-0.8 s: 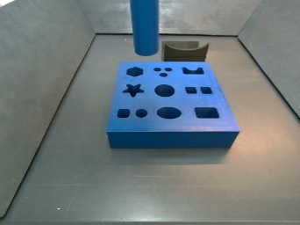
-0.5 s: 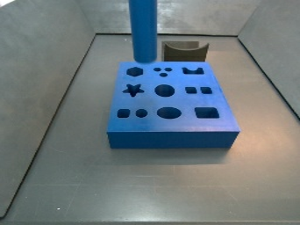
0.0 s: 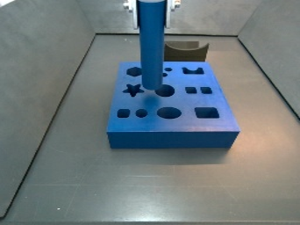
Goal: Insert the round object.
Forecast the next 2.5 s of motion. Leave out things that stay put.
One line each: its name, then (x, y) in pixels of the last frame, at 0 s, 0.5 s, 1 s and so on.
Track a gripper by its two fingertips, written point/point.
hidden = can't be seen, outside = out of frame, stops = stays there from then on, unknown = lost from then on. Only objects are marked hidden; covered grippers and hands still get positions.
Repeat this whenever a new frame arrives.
blue cylindrical peg: (152, 42) (161, 47) (167, 53) (165, 61) (164, 72) (164, 78)
robot gripper: (136, 29)/(167, 28) (147, 34)/(176, 34) (154, 40)/(183, 40) (152, 48)/(180, 48) (152, 60)/(179, 60) (152, 67)/(178, 67)

